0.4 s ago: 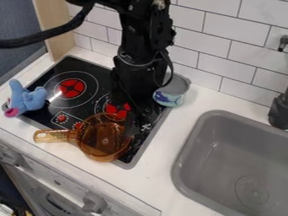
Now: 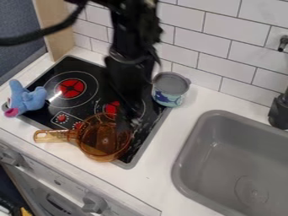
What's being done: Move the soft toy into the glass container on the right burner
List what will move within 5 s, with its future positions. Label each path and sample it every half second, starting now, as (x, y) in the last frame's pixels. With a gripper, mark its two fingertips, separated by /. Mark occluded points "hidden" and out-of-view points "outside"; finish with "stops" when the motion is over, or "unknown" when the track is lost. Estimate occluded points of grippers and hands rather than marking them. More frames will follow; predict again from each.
blue soft toy: (25, 99) (25, 99) (25, 99) (25, 100) (24, 99) (31, 98) (57, 94) (83, 91) (90, 112) (96, 128) (101, 133)
black robot gripper: (121, 131)/(107, 99) (91, 122)/(75, 96) (62, 113)/(44, 93) (50, 110)/(32, 95) (45, 108)/(32, 96) (48, 104)/(40, 95) (74, 101)/(67, 91) (101, 97)/(94, 87) (106, 121)/(101, 109) (112, 138)/(107, 126) (119, 148)/(112, 130)

